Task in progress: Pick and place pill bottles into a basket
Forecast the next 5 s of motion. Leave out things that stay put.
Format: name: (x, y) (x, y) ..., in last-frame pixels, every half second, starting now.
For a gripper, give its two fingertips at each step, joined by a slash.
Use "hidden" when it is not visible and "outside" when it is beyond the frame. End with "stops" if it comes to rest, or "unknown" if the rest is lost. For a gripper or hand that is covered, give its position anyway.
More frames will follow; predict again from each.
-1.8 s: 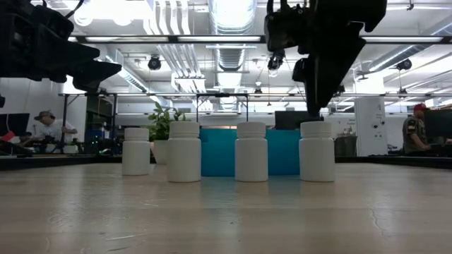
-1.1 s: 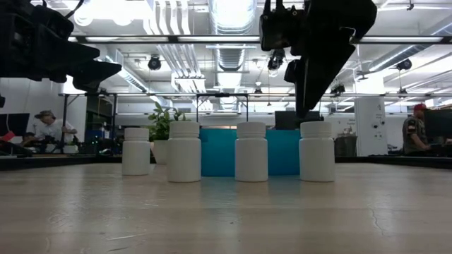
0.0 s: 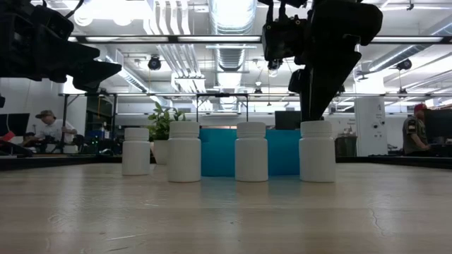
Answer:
white pill bottle: (317, 152) (317, 152) (317, 151) (316, 146) (304, 124) (286, 90) (285, 104) (286, 119) (287, 133) (288, 144) (289, 149)
robot's right gripper: (314, 118)/(306, 126) (320, 128)/(312, 136) (318, 134)/(311, 141) (317, 135)/(312, 141) (304, 112)/(299, 117) (287, 77)/(284, 80) (287, 93)/(283, 95) (286, 107)/(282, 108) (285, 122)/(282, 122) (289, 135)/(285, 135) (288, 139)/(284, 139)

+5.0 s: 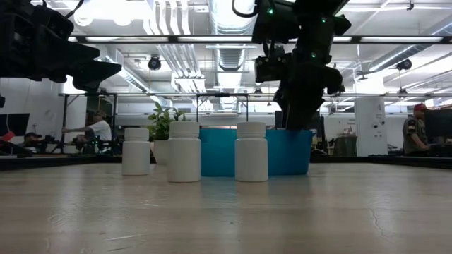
robot's right gripper: (288, 139)/(284, 139) (290, 138)/(286, 139) (290, 137)/(286, 139) (288, 136)/(284, 138) (286, 127)/(281, 131) (265, 78)/(261, 88) (256, 70)/(251, 81) (257, 54)/(250, 71) (261, 74)/(255, 88) (258, 79)/(254, 92) (258, 83)/(254, 94)

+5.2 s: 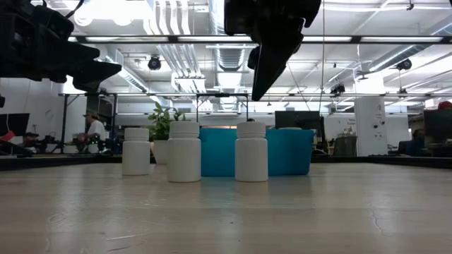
robot's right gripper: (261, 90)/(257, 99) (256, 108)/(250, 115) (253, 105)/(247, 113) (254, 108)/(248, 116) (260, 110)/(253, 118) (260, 101)/(253, 111) (259, 89)/(252, 100) (257, 87)/(251, 98) (261, 116)/(253, 123) (258, 116)/(250, 123) (259, 123)/(251, 130)

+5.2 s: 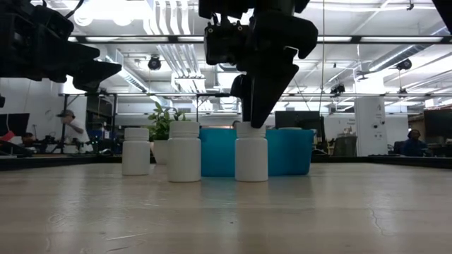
white pill bottle: (251, 152) (252, 151) (252, 151) (252, 151) (249, 131) (242, 96) (243, 101) (245, 120) (246, 131) (248, 125) (249, 123)
robot's right gripper: (258, 126)/(250, 133) (254, 129)/(246, 135) (254, 134)/(246, 139) (253, 136)/(248, 139) (254, 124)/(249, 129) (249, 78)/(244, 82) (246, 92)/(243, 93) (246, 110)/(243, 110) (246, 120)/(243, 120) (245, 116)/(243, 115) (250, 114)/(248, 114)

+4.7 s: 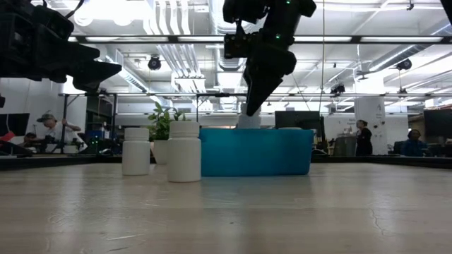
white pill bottle: (249, 123) (249, 123) (250, 128) (249, 134) (248, 140) (248, 143) (249, 144) (249, 144) (250, 143) (248, 138) (249, 133)
robot's right gripper: (249, 113)/(247, 113) (250, 114)/(248, 115) (252, 118)/(249, 119) (247, 128)/(244, 128) (248, 133)/(246, 133) (248, 133)/(246, 133) (251, 134)/(248, 134) (251, 134)/(248, 135) (251, 133)/(248, 134) (248, 128)/(246, 130) (248, 121)/(246, 124)

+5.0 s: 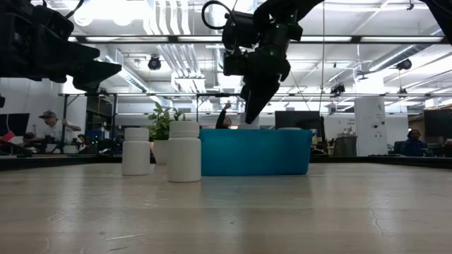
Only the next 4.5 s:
white pill bottle: (249, 133) (246, 143) hidden hidden hidden hidden hidden hidden hidden hidden
robot's right gripper: (248, 121)/(246, 124) (242, 129)/(240, 131) (243, 132)/(240, 135) (241, 140)/(239, 141) (244, 141)/(241, 143) (245, 140)/(242, 142) (245, 140)/(241, 142) (242, 122)/(239, 126) (245, 79)/(242, 86) (253, 55)/(251, 61)

